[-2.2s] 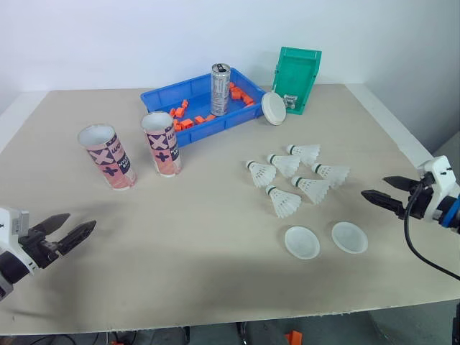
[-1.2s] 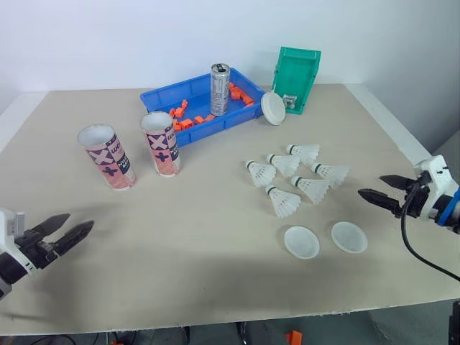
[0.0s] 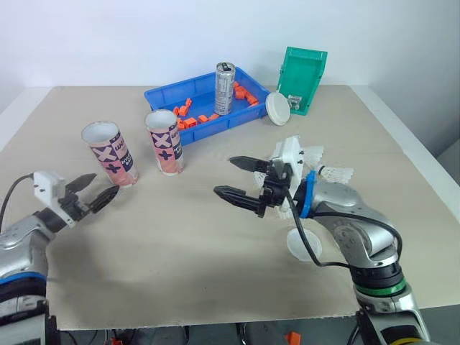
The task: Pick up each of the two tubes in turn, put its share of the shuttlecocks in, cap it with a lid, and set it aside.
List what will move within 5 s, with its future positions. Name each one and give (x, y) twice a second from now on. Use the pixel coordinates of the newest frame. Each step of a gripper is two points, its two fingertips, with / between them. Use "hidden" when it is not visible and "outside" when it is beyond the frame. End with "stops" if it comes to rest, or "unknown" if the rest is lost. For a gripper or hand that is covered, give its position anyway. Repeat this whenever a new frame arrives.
pink patterned tube: (111, 155) (115, 153) (123, 150) (127, 167) (137, 202) (141, 219) (140, 221) (142, 221) (146, 220) stops
white shuttlecock: (286, 202) (286, 202) (286, 202) (287, 202) (286, 202) (285, 201) (284, 199) (277, 197) (231, 189) (182, 186) (164, 202)
left gripper: (96, 174)/(119, 186) (110, 165)/(136, 175) (122, 161)/(147, 170) (128, 174)/(144, 188) (135, 205)/(139, 229) (135, 219)/(135, 246) (134, 221)/(133, 249) (136, 220)/(135, 248) (139, 218)/(138, 245) stops
right gripper: (229, 160)/(213, 190) (220, 168)/(204, 196) (225, 168)/(209, 196) (248, 176)/(232, 202) (279, 207)/(259, 229) (291, 212)/(267, 228) (287, 202)/(261, 212) (274, 201)/(263, 204) (230, 197)/(226, 200) (195, 191)/(192, 196) (226, 178)/(220, 190)

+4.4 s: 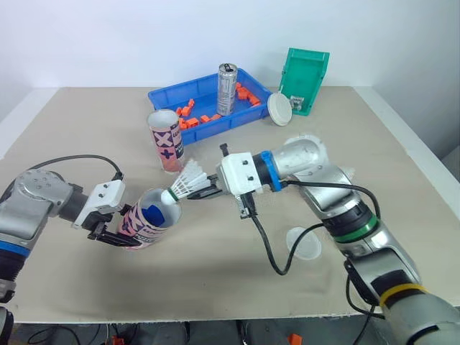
white shuttlecock: (185, 183) (168, 199) (150, 215) (149, 217) (151, 216) (151, 216) (151, 216) (152, 216) hidden hidden hidden
white shuttlecock: hidden hidden (260, 173) (262, 173) (262, 173) (235, 150) (188, 181) (164, 200) (154, 213) stops
right gripper: (189, 194)/(187, 198) (220, 181)/(215, 191) (251, 168)/(242, 185) (259, 179)/(244, 190) (252, 180)/(244, 183) (237, 159)/(232, 162) (199, 187)/(197, 191) (192, 184)/(194, 199) (251, 176)/(249, 200) (322, 197)/(310, 211) (324, 198)/(308, 209)

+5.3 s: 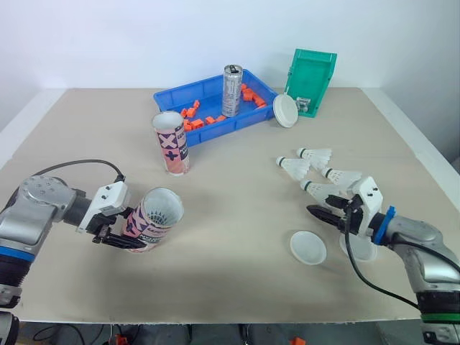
pink patterned tube: (152, 219) (153, 218) (153, 217) (153, 217) (153, 217) (152, 216) (155, 216) (159, 215) (190, 212) (219, 210) (223, 211)
white shuttlecock: (321, 192) (267, 191) (213, 190) (184, 193) (172, 200) (160, 206) (160, 206) (163, 205) (192, 202) (220, 201) (224, 203)
left gripper: (147, 218)/(147, 245) (148, 217)/(147, 244) (149, 217)/(148, 243) (148, 216)/(148, 243) (148, 216)/(148, 243) (147, 216)/(147, 244) (150, 216)/(152, 243) (154, 216)/(158, 242) (189, 213)/(196, 238) (221, 212)/(229, 235) (225, 212)/(234, 235)
right gripper: (325, 199)/(306, 208) (274, 198)/(262, 206) (222, 198)/(218, 204) (193, 199)/(192, 204) (178, 203)/(179, 207) (163, 206)/(165, 210) (176, 193)/(179, 198) (197, 177)/(199, 182) (266, 177)/(273, 196) (317, 203)/(328, 227) (307, 216)/(318, 239)

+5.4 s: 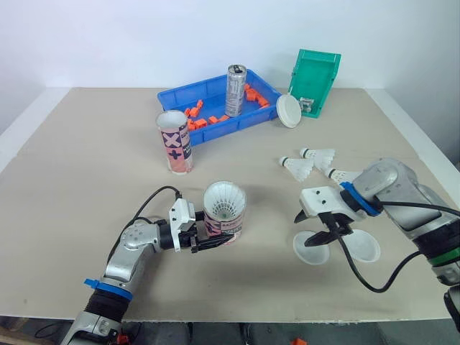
pink patterned tube: (175, 142) (175, 143) (176, 144) (173, 144) (171, 144) (168, 145) stops
white plastic lid: (311, 247) (301, 224) (281, 201) (237, 185) (239, 190) (234, 190) (227, 191) (228, 197) stops
left gripper: (226, 213)/(235, 235) (227, 212)/(236, 234) (229, 212)/(236, 233) (229, 214)/(234, 237) (228, 216)/(233, 239) (225, 216)/(230, 240) stops
right gripper: (294, 222)/(305, 245) (289, 203)/(294, 216) (272, 182)/(272, 187) (223, 165)/(226, 170) (223, 170)/(226, 176) (217, 172)/(220, 177) (210, 174)/(213, 178) (210, 180)/(214, 184) (211, 182)/(214, 187) (212, 185)/(215, 189) (207, 181)/(216, 192)

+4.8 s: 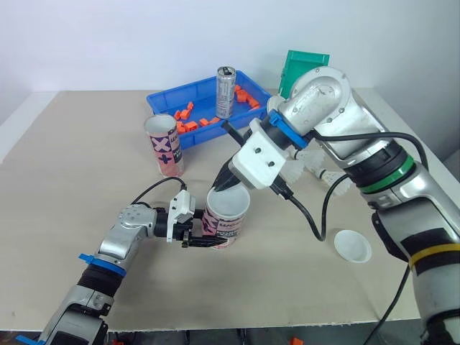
pink patterned tube: (224, 216) (221, 215) (221, 216) (221, 216) (221, 216) (221, 216) (221, 216) (222, 215) (222, 214) (226, 206) (381, 136)
white plastic lid: (229, 200) (223, 198) (222, 199) (222, 200) (223, 200) (223, 199) (223, 198) (223, 196) (223, 194) (228, 184) (400, 110)
left gripper: (222, 216)/(228, 240) (221, 216)/(226, 240) (220, 217)/(226, 241) (220, 218)/(226, 242) (220, 219)/(225, 243) (218, 219)/(221, 248) (215, 220)/(216, 254) (198, 209)/(203, 243) (182, 198)/(189, 233) (188, 173)/(198, 209) (238, 161)/(252, 191)
right gripper: (212, 186)/(215, 190) (199, 174)/(218, 195) (221, 192)/(224, 196) (230, 172)/(237, 188) (237, 159)/(247, 187) (238, 181)/(240, 215) (238, 202)/(234, 243) (231, 201)/(224, 240) (224, 200)/(214, 237) (224, 196)/(216, 220) (380, 131)/(363, 143)

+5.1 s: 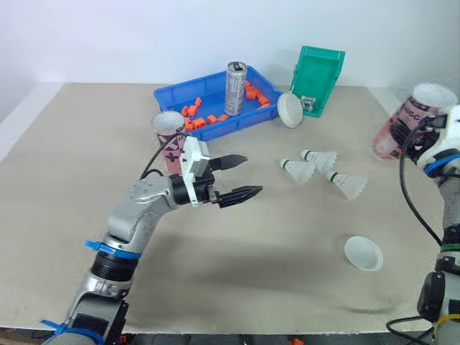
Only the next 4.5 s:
pink patterned tube: (412, 122) (421, 155) (425, 160) (424, 159) (421, 158) (424, 160) stops
pink patterned tube: (171, 143) (171, 143) (172, 144) (172, 144) (172, 144) (175, 143) (177, 142) (179, 140) (182, 151) (184, 162)
white plastic lid: (435, 96) (445, 133) (454, 139) (451, 139) (446, 138) (453, 140) stops
left gripper: (248, 159)/(263, 188) (257, 154)/(274, 183) (252, 155)/(269, 183) (217, 168)/(236, 190) (162, 180)/(186, 190) (149, 171)/(173, 179) (166, 161)/(188, 171) (172, 152)/(198, 159) (177, 162)/(194, 175) (182, 173)/(189, 191)
right gripper: (411, 119)/(392, 128) (421, 157)/(396, 164) (427, 175)/(392, 184) (396, 175)/(369, 191) (312, 159)/(292, 184) (259, 159)/(240, 187) (255, 156)/(235, 184) (255, 152)/(234, 182) (278, 164)/(254, 184) (301, 177)/(274, 187)

